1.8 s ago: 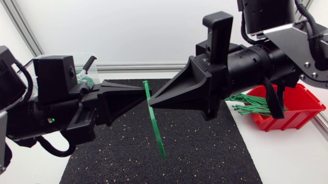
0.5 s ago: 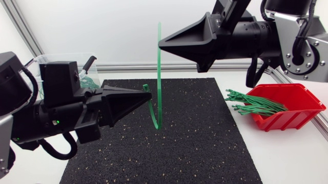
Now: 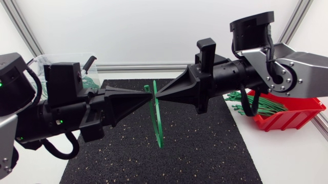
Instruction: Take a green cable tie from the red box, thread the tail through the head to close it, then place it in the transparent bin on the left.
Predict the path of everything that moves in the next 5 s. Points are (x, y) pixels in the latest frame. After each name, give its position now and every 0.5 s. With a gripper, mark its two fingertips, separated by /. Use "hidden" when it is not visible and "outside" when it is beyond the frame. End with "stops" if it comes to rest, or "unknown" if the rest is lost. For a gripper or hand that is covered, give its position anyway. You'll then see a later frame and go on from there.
green cable tie: (155, 113) (157, 122) (158, 131) (161, 133) (161, 135) (160, 137) (160, 137) (161, 137) stops
robot's left gripper: (153, 97)/(153, 97) (154, 105)/(154, 105) (154, 105)/(154, 105) (157, 108)/(157, 108) (155, 107)/(155, 107) (156, 108)/(156, 108) (156, 108)/(156, 108) (154, 107)/(154, 108) (154, 106)/(155, 106) (153, 105)/(153, 105) (156, 103)/(156, 103)
robot's right gripper: (154, 96)/(154, 96) (155, 122)/(155, 122) (151, 121)/(151, 121) (151, 120)/(151, 120) (153, 125)/(153, 125) (150, 126)/(150, 126) (151, 125)/(151, 125) stops

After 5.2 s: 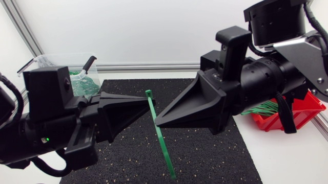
green cable tie: (160, 134) (160, 135) (161, 137) (161, 135) (165, 137) (168, 140) (165, 140) (160, 141) (158, 140) (159, 143) (159, 145)
robot's left gripper: (155, 103)/(156, 103) (156, 106)/(157, 106) (156, 107)/(156, 107) (158, 106)/(158, 106) (162, 112)/(162, 112) (164, 118)/(164, 118) (162, 122)/(162, 122) (155, 127)/(155, 128) (155, 127)/(155, 128) (157, 127)/(157, 128) (160, 137)/(161, 137)
robot's right gripper: (152, 124)/(152, 124) (152, 123)/(152, 123) (153, 120)/(153, 120) (151, 121)/(151, 121) (156, 115)/(156, 115) (155, 109)/(155, 109) (154, 103)/(156, 109) (154, 93)/(156, 102) (148, 102)/(151, 110) (145, 119)/(147, 121) (142, 111)/(142, 111)

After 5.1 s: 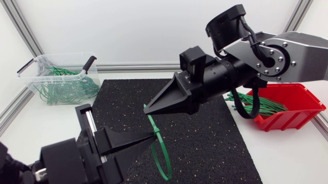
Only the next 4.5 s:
green cable tie: (159, 145) (142, 120) (82, 67) (59, 48) (71, 74) stops
robot's left gripper: (160, 137)/(160, 138) (140, 112)/(140, 113) (79, 60)/(80, 60) (45, 27)/(45, 27) (48, 60)/(69, 62) (32, 64)/(61, 65) (30, 79)/(61, 80) (25, 96)/(58, 96) (29, 108)/(61, 107) (40, 116)/(69, 117)
robot's right gripper: (142, 112)/(142, 112) (146, 107)/(155, 110) (166, 102)/(183, 96) (172, 95)/(193, 86) (184, 91)/(207, 82) (221, 85)/(245, 80) (242, 95)/(269, 89) (251, 101)/(281, 96) (255, 108)/(285, 106) (256, 111)/(286, 110)

